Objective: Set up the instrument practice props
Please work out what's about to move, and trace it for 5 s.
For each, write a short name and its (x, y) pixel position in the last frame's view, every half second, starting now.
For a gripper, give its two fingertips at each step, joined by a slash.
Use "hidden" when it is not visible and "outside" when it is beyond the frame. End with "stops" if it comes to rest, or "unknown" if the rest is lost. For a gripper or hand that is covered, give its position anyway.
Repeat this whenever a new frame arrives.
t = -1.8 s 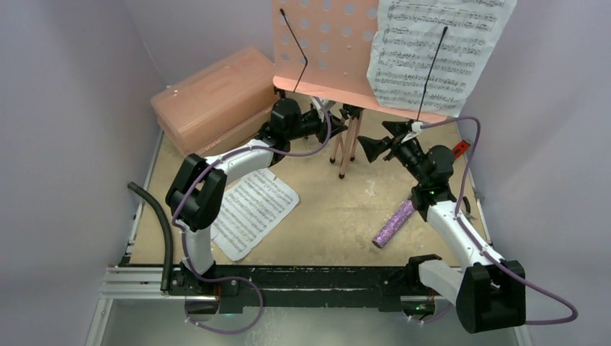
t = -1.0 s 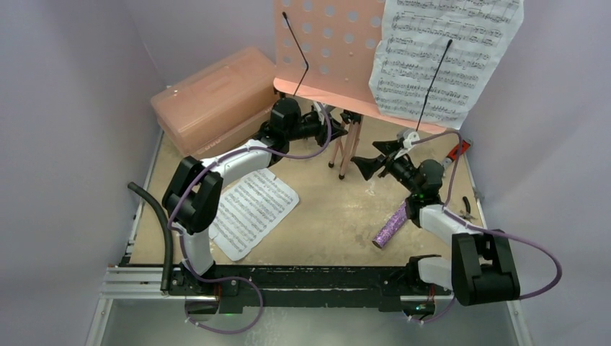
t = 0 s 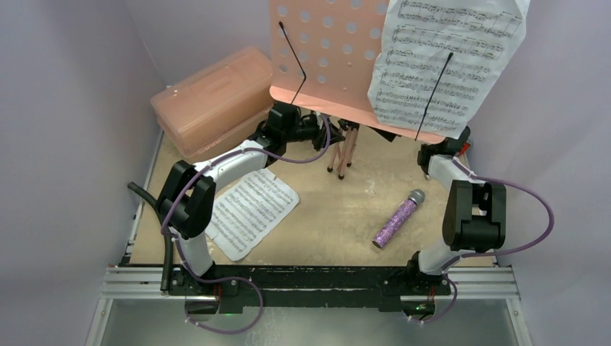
pink music stand: (371, 72) (371, 73) (373, 74) (368, 70) (363, 68) (359, 67) (358, 67) (358, 68) (356, 66) stops
wrinkled sheet music page: (442, 62) (443, 64) (448, 63) (441, 58) (438, 56) (436, 53) (433, 53) (430, 53) (427, 51) (423, 50) (409, 56)
left gripper: (345, 139)/(342, 133) (345, 139)/(342, 133) (347, 143)/(344, 138) (344, 142)/(341, 137) (341, 135)/(337, 131) (337, 131)/(333, 126) (332, 135)/(328, 129) (323, 138)/(320, 132) (318, 138)/(315, 131) (317, 135)/(314, 129) (315, 133)/(312, 127)
right gripper: (368, 126)/(378, 116) (351, 124)/(361, 113) (344, 122)/(352, 112) (346, 118)/(354, 108) (346, 112)/(354, 104) (346, 108)/(355, 100) (346, 106)/(354, 99) (343, 105)/(351, 98) (340, 102)/(348, 94) (338, 98)/(347, 90) (341, 99)/(352, 88)

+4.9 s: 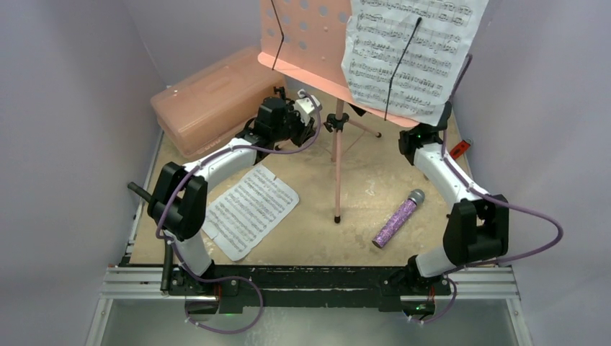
wrinkled sheet music page: (411, 55) (396, 60) (397, 56) (393, 54) (391, 52) (395, 51) (407, 50) stops
left gripper: (315, 133)/(312, 127) (313, 130)/(310, 125) (310, 129)/(307, 124) (308, 126)/(303, 122) (305, 130)/(299, 126) (306, 135)/(300, 131) (316, 129)/(310, 125) (321, 126)/(316, 122) (320, 127)/(315, 123) (320, 127)/(314, 122) (315, 134)/(298, 121)
right gripper: (341, 98)/(351, 87) (344, 106)/(359, 94) (333, 118)/(355, 105) (326, 140)/(339, 131) (323, 147)/(330, 142) (326, 145)/(331, 142) (333, 146)/(337, 142) (337, 146)/(340, 143) (338, 145)/(342, 142) (339, 144)/(347, 136) (342, 150)/(359, 131)

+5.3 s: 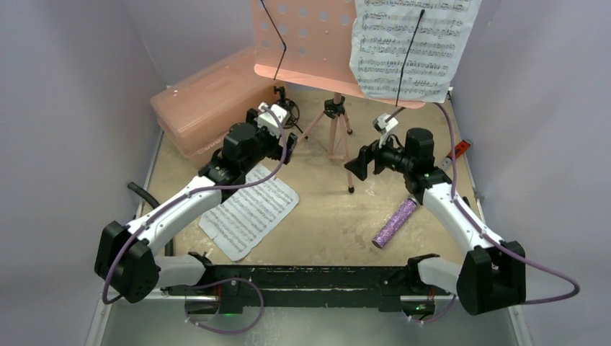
white sheet music page: (249, 212) (249, 212) (295, 222) (306, 228) (303, 228) (305, 229) (307, 216) (309, 186) (316, 179) (324, 172) (330, 169)
left gripper: (293, 137)/(264, 116) (274, 217)/(277, 187) (318, 223)/(307, 191) (309, 206)/(296, 175) (302, 210)/(289, 178) (298, 214)/(289, 195) (296, 205)/(291, 198) (298, 182)/(295, 179) (301, 179)/(299, 176) (304, 174)/(302, 171) (306, 167)/(305, 164)
right gripper: (344, 166)/(364, 146) (355, 170)/(380, 152) (347, 198)/(371, 170) (344, 209)/(368, 179) (337, 207)/(360, 179) (336, 203)/(358, 175) (339, 195)/(365, 168) (349, 185)/(387, 166) (349, 189)/(370, 172) (343, 184)/(382, 147) (340, 177)/(365, 154)

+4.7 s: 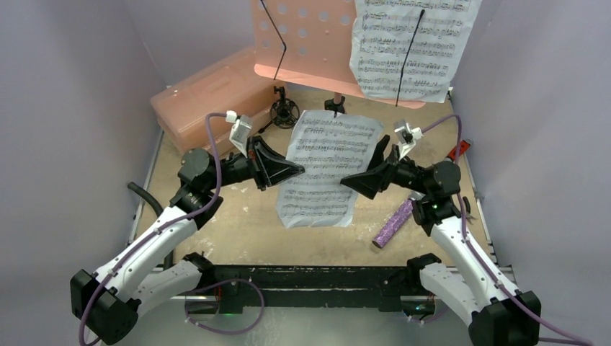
white sheet music page: (327, 169) (333, 168) (335, 160) (349, 146) (341, 124) (340, 86) (340, 59) (352, 42) (362, 33) (360, 30) (355, 28)
left gripper: (305, 171)/(304, 168) (307, 163)/(306, 160) (312, 160)/(309, 155) (300, 153)/(274, 133) (302, 171)/(284, 142) (286, 160)/(262, 130) (267, 132)/(240, 103) (256, 79)/(220, 49) (252, 57)/(206, 36) (276, 51)/(258, 41) (290, 46)/(287, 43)
right gripper: (340, 182)/(388, 136) (341, 173)/(345, 170) (342, 165)/(346, 163) (349, 154)/(352, 151) (348, 134)/(350, 131) (346, 98)/(349, 95) (348, 61)/(351, 58) (362, 37)/(365, 33) (372, 26)/(375, 22) (370, 23)/(373, 19) (365, 21)/(368, 17)

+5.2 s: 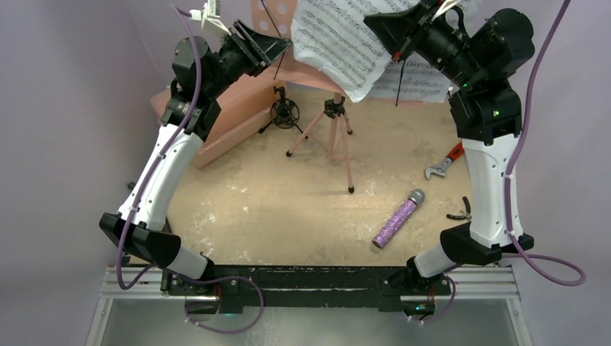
white sheet music page: (353, 27) (347, 22) (340, 19) (329, 22) (321, 26) (315, 32) (311, 37) (313, 40) (308, 39) (299, 36) (296, 35)
left gripper: (292, 43)/(289, 40) (291, 37)/(288, 34) (294, 43)/(291, 39) (293, 48)/(290, 45) (294, 51)/(291, 48) (295, 53)/(292, 50) (296, 55)/(293, 52) (297, 55)/(294, 53) (297, 56)/(294, 53) (298, 58)/(295, 54) (301, 60)/(298, 57)
right gripper: (363, 20)/(366, 16) (358, 13)/(361, 10) (353, 10)/(356, 6) (343, 11)/(346, 7) (333, 16)/(336, 12) (323, 22)/(326, 18) (316, 28)/(319, 24) (322, 27)/(325, 24) (326, 17)/(329, 14) (319, 9)/(322, 5) (319, 17)/(324, 12)

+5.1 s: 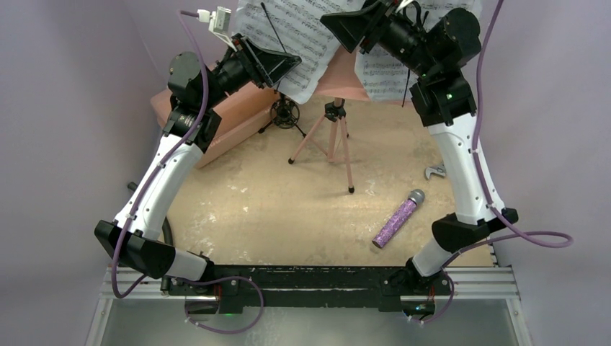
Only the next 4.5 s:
left gripper: (302, 61)/(299, 57) (301, 60)/(299, 56) (300, 60)/(298, 56) (300, 60)/(297, 56) (300, 60)/(297, 56) (300, 62)/(298, 59) (298, 62)/(295, 59) (282, 77)/(278, 72) (241, 124)/(199, 116) (247, 163)/(219, 141)
right gripper: (320, 20)/(325, 15) (319, 38)/(355, 24) (319, 42)/(323, 38) (320, 31)/(323, 27) (321, 22)/(324, 18) (322, 15)/(325, 11) (329, 14)/(345, 4) (338, 42)/(362, 19) (362, 81)/(389, 56) (361, 141)/(384, 120)

